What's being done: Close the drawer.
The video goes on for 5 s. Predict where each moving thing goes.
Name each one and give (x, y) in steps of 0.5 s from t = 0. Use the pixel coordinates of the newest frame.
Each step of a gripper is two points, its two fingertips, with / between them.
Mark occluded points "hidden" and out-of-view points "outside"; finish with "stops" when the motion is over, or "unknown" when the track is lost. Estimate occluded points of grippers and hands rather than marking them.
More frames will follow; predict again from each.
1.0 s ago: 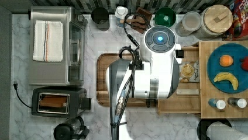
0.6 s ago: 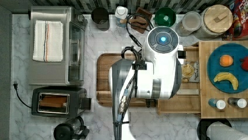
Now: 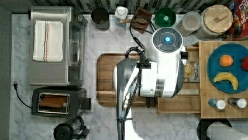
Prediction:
wooden drawer with black handle: (177, 80) (177, 80) (177, 80) (177, 80) (177, 80) (177, 80) (177, 80) (177, 80) (181, 80) (185, 80) (197, 80)
gripper: (156, 71)/(148, 64) (147, 75)/(129, 68) (129, 73)/(113, 71) (118, 66)/(113, 66) (124, 71)/(121, 72) (127, 78)/(124, 78) (130, 78)/(127, 79) (141, 78)/(138, 79) (146, 78)/(144, 78) (153, 78)/(150, 78) (169, 77)/(166, 77)

